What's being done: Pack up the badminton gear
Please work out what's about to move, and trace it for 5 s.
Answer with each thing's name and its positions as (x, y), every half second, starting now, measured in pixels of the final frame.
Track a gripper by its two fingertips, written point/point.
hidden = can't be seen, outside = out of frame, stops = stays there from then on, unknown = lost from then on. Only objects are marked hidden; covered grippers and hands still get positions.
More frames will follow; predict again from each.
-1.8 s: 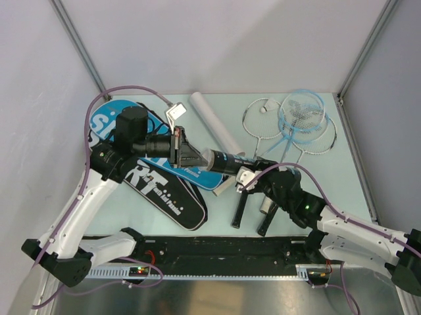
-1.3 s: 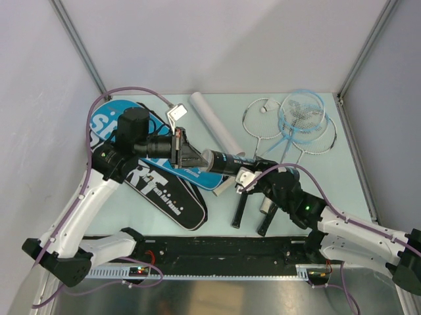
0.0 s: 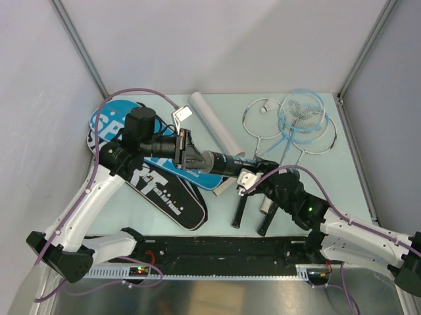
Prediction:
black shuttlecock tube: (253, 169) (251, 171) (249, 172) (247, 173) (245, 177) (244, 176) (242, 174) (241, 174) (241, 173) (246, 155) (243, 146)
translucent tube cap: (207, 161) (205, 163) (203, 165) (201, 166) (200, 163) (202, 156) (204, 148) (208, 143) (209, 140) (236, 110) (246, 91)
robot's left gripper: (210, 165)/(212, 167) (207, 160)/(210, 162) (206, 158)/(206, 158) (204, 157)/(204, 157) (204, 155)/(205, 155) (203, 153)/(204, 153) (204, 149)/(206, 149) (209, 145)/(211, 145) (208, 143)/(211, 144) (183, 129)/(201, 139) (208, 164)/(219, 180)
robot's right gripper: (247, 174)/(255, 158) (246, 175)/(254, 159) (245, 176)/(252, 160) (242, 178)/(249, 162) (241, 183)/(248, 168) (240, 181)/(248, 166) (239, 180)/(248, 165) (232, 183)/(243, 168) (232, 182)/(243, 168) (234, 164)/(248, 151) (226, 145)/(239, 139)

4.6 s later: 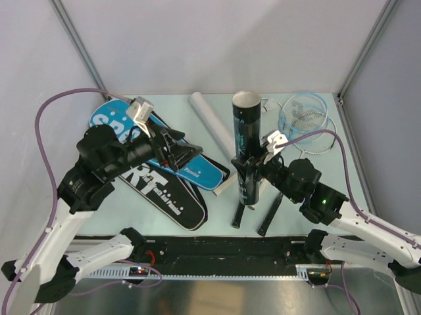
black shuttlecock tube: (247, 149) (242, 144) (236, 140) (231, 135) (223, 124) (184, 106) (176, 112) (182, 117) (190, 115) stops
white shuttlecock tube: (217, 127) (217, 127) (217, 127) (217, 127) (217, 127) (217, 127) (217, 127) (218, 127) (223, 123) stops
translucent tube cap: (246, 99) (246, 88) (247, 76) (250, 66) (238, 57) (173, 51) (152, 77) (153, 92) (163, 91) stops
robot's left gripper: (187, 135)/(203, 148) (212, 170)/(222, 185) (225, 170)/(233, 183) (229, 169)/(237, 176) (222, 158)/(232, 162) (193, 135)/(205, 131) (187, 129)/(195, 118) (191, 131)/(199, 117) (185, 131)/(196, 116) (167, 124)/(183, 113) (164, 160)/(177, 151)
robot's right gripper: (233, 159)/(248, 148) (223, 144)/(235, 139) (215, 141)/(225, 138) (215, 138)/(224, 136) (233, 127)/(245, 125) (249, 129)/(265, 133) (265, 136)/(282, 144) (271, 136)/(287, 144) (268, 138)/(284, 145) (259, 140)/(276, 144) (241, 137)/(260, 136)

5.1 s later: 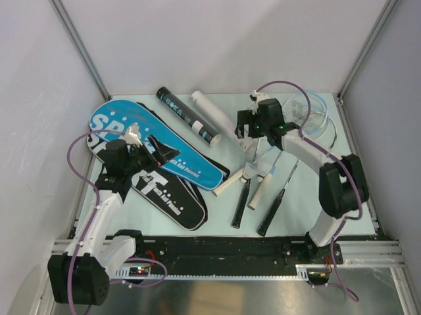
white shuttlecock tube: (224, 121) (224, 121) (224, 121) (214, 124) (204, 127) (193, 130) (192, 137) (192, 144) (192, 154) (198, 185) (198, 201)
clear round lid: (196, 95) (196, 95) (197, 94) (184, 89) (172, 84) (159, 80) (164, 82) (170, 84) (180, 91) (217, 128) (231, 149)
robot's left gripper: (166, 160)/(179, 152) (168, 158)/(180, 153) (167, 159)/(180, 154) (166, 159)/(180, 154) (164, 152)/(177, 148) (170, 137)/(182, 138) (183, 130)/(195, 131) (189, 129)/(196, 129) (194, 142)/(201, 146) (201, 174)/(209, 181) (204, 193)/(211, 202)
robot's right gripper: (237, 132)/(255, 130) (232, 137)/(249, 131) (233, 139)/(247, 134) (235, 128)/(250, 123) (230, 136)/(246, 133) (210, 163)/(224, 158) (203, 172)/(215, 165) (200, 176)/(212, 170) (220, 173)/(234, 167) (255, 137)/(266, 135) (251, 142)/(255, 141)

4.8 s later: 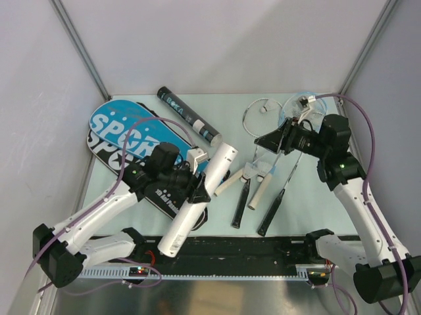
white shuttlecock tube: (198, 199) (198, 203) (200, 201) (202, 198) (204, 194) (198, 201) (194, 198) (192, 195) stops
clear round lid: (229, 147) (234, 153) (238, 151) (241, 150) (244, 147) (254, 139) (278, 145) (298, 176) (310, 198) stops
robot's left gripper: (203, 190)/(210, 199) (204, 194)/(210, 204) (203, 196)/(209, 207) (207, 191)/(212, 202) (209, 186)/(214, 198) (204, 192)/(210, 204) (198, 187)/(205, 199) (194, 183)/(201, 195) stops
robot's right gripper: (255, 140)/(260, 139) (238, 149)/(241, 148) (234, 155)/(234, 155) (240, 151)/(240, 151) (245, 147)/(245, 147) (254, 139)/(254, 139) (279, 142)/(279, 142) (308, 183)/(308, 183) (309, 186)/(312, 190) (280, 162)/(287, 166) (250, 158)/(257, 157)

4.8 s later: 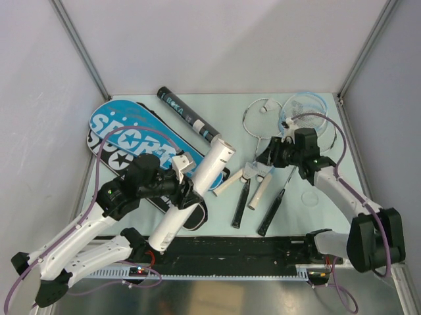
white shuttlecock: (248, 173) (248, 173) (248, 173) (252, 157) (248, 156) (245, 156) (238, 158) (233, 159) (234, 158) hidden hidden
robot's left gripper: (195, 185)/(203, 198) (195, 185)/(203, 198) (196, 185)/(203, 198) (196, 185)/(203, 198) (200, 190)/(206, 203) (201, 191)/(206, 205) (202, 189)/(206, 204) (198, 192)/(202, 207) (201, 188)/(204, 204) stops
robot's right gripper: (257, 159)/(264, 159) (248, 162)/(255, 161) (248, 167)/(248, 167) (253, 149)/(253, 149) (260, 132)/(260, 132) (250, 149)/(250, 149) (240, 159)/(240, 159) (231, 164)/(231, 164) (233, 161)/(233, 161) (226, 165)/(227, 164) (247, 151)/(249, 148)

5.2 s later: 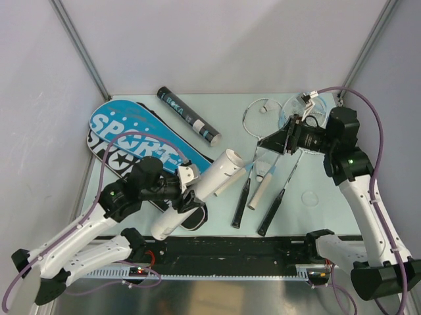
white shuttlecock: (261, 171) (261, 171) (261, 171) (262, 168) (264, 152) (246, 138) (235, 137) (239, 144) (236, 150) (230, 157) hidden
robot's right gripper: (258, 142)/(262, 140) (257, 155)/(265, 156) (257, 160)/(266, 160) (262, 164)/(262, 164) (266, 144)/(266, 144) (251, 131)/(251, 131) (236, 138)/(236, 138) (240, 143)/(240, 143) (239, 149)/(239, 149) (225, 158)/(225, 158) (220, 164)/(220, 163)

